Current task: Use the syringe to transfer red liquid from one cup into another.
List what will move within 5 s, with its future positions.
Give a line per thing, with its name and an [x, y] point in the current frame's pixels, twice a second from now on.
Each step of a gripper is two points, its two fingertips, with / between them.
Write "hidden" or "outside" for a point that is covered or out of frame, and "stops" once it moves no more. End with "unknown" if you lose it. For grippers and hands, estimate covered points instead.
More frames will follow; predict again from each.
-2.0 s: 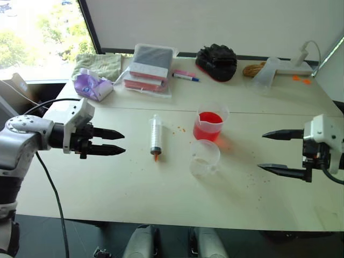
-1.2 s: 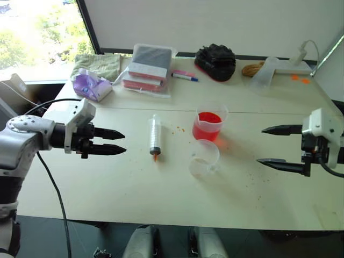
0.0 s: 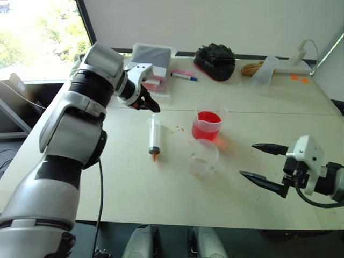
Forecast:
clear syringe with orange tip: [155, 137] [155, 137] [155, 137] [155, 137] [155, 136] [154, 134] [167, 98] [212, 11] [224, 49] [218, 73] [217, 88]
left gripper: [153, 108]/[159, 112] [147, 112]/[161, 115] [148, 125]/[164, 127] [145, 130]/[162, 130] [145, 134]/[160, 133] [146, 134]/[160, 134] [163, 101]/[173, 102] [214, 15]/[224, 15] [223, 61]/[230, 70] [217, 78]/[223, 88] [215, 92]/[221, 101]
right gripper: [252, 146]/[239, 172] [252, 141]/[240, 167] [251, 141]/[238, 167] [250, 141]/[239, 167] [252, 141]/[240, 167] [254, 142]/[242, 169] [255, 142]/[242, 168] [253, 137]/[237, 162] [263, 99]/[241, 123] [261, 60]/[234, 82] [258, 47]/[229, 63]

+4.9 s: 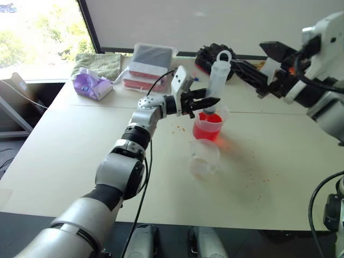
clear syringe with orange tip: [217, 86] [218, 95] [218, 97] [216, 97] [215, 97] [215, 97] [215, 96] [216, 95] [216, 95] [216, 96] [222, 98]
left gripper: [215, 90]/[220, 99] [217, 99]/[223, 107] [216, 101]/[220, 110] [215, 101]/[220, 110] [214, 102]/[219, 110] [214, 102]/[219, 110] [213, 102]/[218, 110] [213, 102]/[218, 110] [214, 102]/[219, 110] [215, 103]/[220, 111] [218, 105]/[224, 114]
right gripper: [259, 44]/[230, 61] [252, 60]/[223, 70] [250, 62]/[226, 71] [245, 62]/[222, 71] [243, 63]/[219, 71] [244, 61]/[220, 71] [244, 58]/[221, 68] [245, 56]/[221, 66] [245, 55]/[221, 66] [246, 55]/[220, 66] [255, 53]/[226, 70]

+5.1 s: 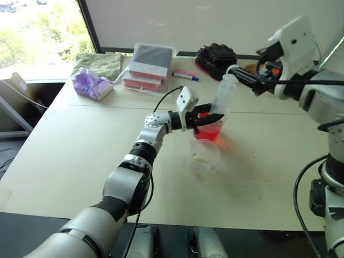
clear syringe with orange tip: [223, 99] [224, 99] [220, 89] [227, 70] [223, 67] [222, 98] [217, 117] [219, 120] [219, 120] [218, 122] [218, 125]
left gripper: [219, 105]/[225, 114] [220, 106]/[225, 115] [215, 96]/[221, 105] [222, 80]/[231, 90] [219, 81]/[227, 91] [217, 109]/[224, 123] [212, 126]/[218, 140] [213, 128]/[218, 143] stops
right gripper: [257, 52]/[228, 70] [261, 56]/[238, 77] [258, 60]/[235, 76] [255, 62]/[233, 77] [270, 68]/[247, 81] [300, 74]/[278, 83] [273, 66]/[258, 77] [239, 83]/[226, 94] [235, 87]/[219, 93] [233, 87]/[219, 94] [231, 92]/[218, 98]

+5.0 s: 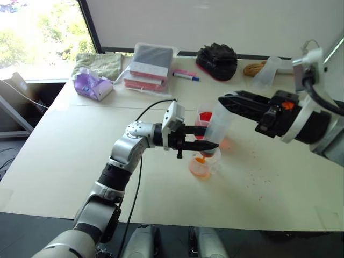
clear syringe with orange tip: [218, 125] [218, 126] [218, 127] [217, 127] [218, 110] [205, 92] [177, 115] [157, 130] [160, 135] [164, 135] [166, 135]
left gripper: [213, 131]/[219, 145] [213, 131]/[219, 146] [213, 132]/[219, 146] [213, 130]/[218, 143] [215, 116]/[221, 128] [203, 96]/[212, 105] [175, 113]/[183, 121] [154, 126]/[163, 133] [157, 127]/[167, 136] [158, 116]/[170, 129] [147, 108]/[160, 120]
right gripper: [231, 92]/[218, 98] [230, 96]/[217, 102] [230, 97]/[217, 104] [230, 104]/[214, 119] [252, 112]/[237, 129] [245, 122]/[234, 145] [234, 115]/[226, 141] [231, 115]/[224, 140] [230, 114]/[223, 139] [230, 116]/[224, 141] [230, 120]/[225, 145]

